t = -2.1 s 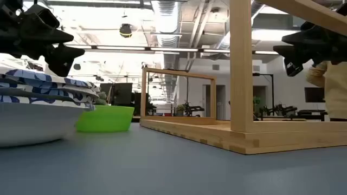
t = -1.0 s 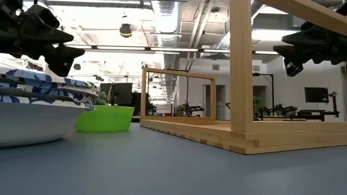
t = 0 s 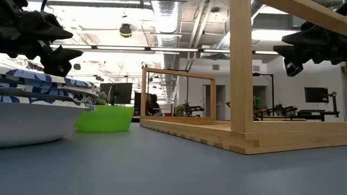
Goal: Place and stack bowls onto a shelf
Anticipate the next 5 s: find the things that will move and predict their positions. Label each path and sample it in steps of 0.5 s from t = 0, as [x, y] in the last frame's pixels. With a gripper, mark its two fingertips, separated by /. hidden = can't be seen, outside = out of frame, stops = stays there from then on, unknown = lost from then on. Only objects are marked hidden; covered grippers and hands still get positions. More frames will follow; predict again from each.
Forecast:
robot's left gripper: [80, 52]/[71, 36] [74, 3]/outside [92, 46]/[101, 38] [111, 85]/[119, 82] [108, 96]/[112, 93] [103, 105]/[106, 101] [101, 109]/[104, 108] [95, 122]/[96, 121] [107, 106]/[107, 106] [105, 105]/[108, 105] [102, 116]/[103, 116]

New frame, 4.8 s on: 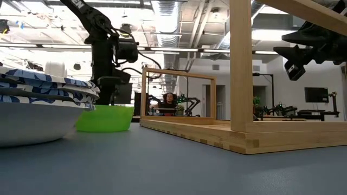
blue plastic bowl: hidden hidden [121, 78] [148, 12] [158, 3] [166, 47] [168, 81] [169, 102] [176, 111] [184, 116] [184, 116]
robot's left gripper: [103, 112]/[105, 113] [103, 112]/[103, 112] [112, 76]/[112, 76] [148, 20]/[148, 20] [167, 9]/[167, 9] [181, 42]/[181, 42] [188, 76]/[188, 76] [192, 94]/[192, 94] [196, 99]/[195, 100] [206, 93]/[195, 97] [186, 43]/[179, 46]
robot's right gripper: [282, 40]/[274, 51] [282, 40]/[274, 51] [281, 40]/[274, 52] [281, 41]/[273, 52] [280, 43]/[273, 54] [279, 45]/[272, 56] [279, 45]/[272, 56] [277, 47]/[271, 58] [275, 52]/[270, 63] stops

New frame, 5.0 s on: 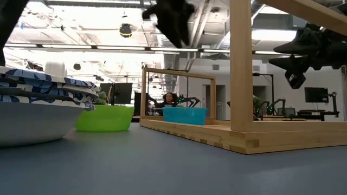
green plastic bowl: [104, 118] [104, 118] [104, 118] [104, 118] [104, 118] [115, 115] [152, 74] [180, 66] [188, 85] [187, 93] [186, 96]
robot's left gripper: [186, 43]/[179, 46] [123, 33]/[138, 30] [92, 63]/[107, 67] [91, 99]/[101, 102] [90, 118]/[97, 119] [100, 115]/[100, 115] [133, 76]/[133, 76] [166, 73]/[166, 73] [173, 92]/[173, 92] [171, 98]/[171, 98] [169, 104]/[169, 104]

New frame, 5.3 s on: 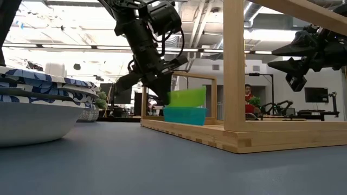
green plastic bowl: [186, 97] [186, 109] [185, 113] stops
robot's left gripper: [170, 104]/[170, 104] [168, 105]/[175, 101] [167, 81]/[180, 71] [74, 53]/[91, 51] [46, 61]/[54, 58] [19, 82]/[22, 81] [5, 97]/[3, 99] outside [1, 110]/[1, 110] [40, 94]/[40, 94] [121, 56]/[121, 56]

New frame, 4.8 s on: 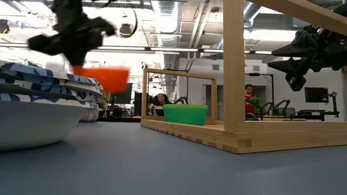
orange plastic bowl: [102, 79] [148, 67] [182, 70] [183, 88] [181, 91] [181, 90] [186, 88] [197, 83] [188, 90] [184, 101] [184, 108]
robot's left gripper: [84, 74]/[84, 74] [144, 50]/[144, 50] [172, 75]/[172, 75] [166, 91]/[166, 91] [165, 92]/[165, 92] [166, 92]/[166, 92] [168, 91]/[168, 91] [177, 90]/[177, 90] [171, 92]/[171, 92] [168, 93]/[172, 90] [167, 89]/[178, 82]

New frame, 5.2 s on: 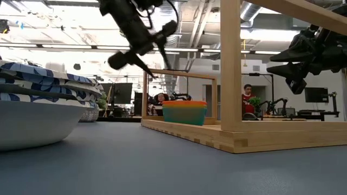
pink plastic bowl: hidden hidden hidden hidden hidden [118, 52] [137, 56] [168, 62] [193, 68] [192, 74] [191, 77]
robot's left gripper: [157, 78]/[169, 69] [76, 71]/[89, 71] [66, 96]/[79, 97] [53, 111]/[66, 113] [50, 120]/[50, 120] [110, 71]/[110, 71] [162, 23]/[162, 23] [176, 55]/[176, 55] [180, 77]/[180, 77] [178, 80]/[178, 80] [175, 91]/[175, 91]

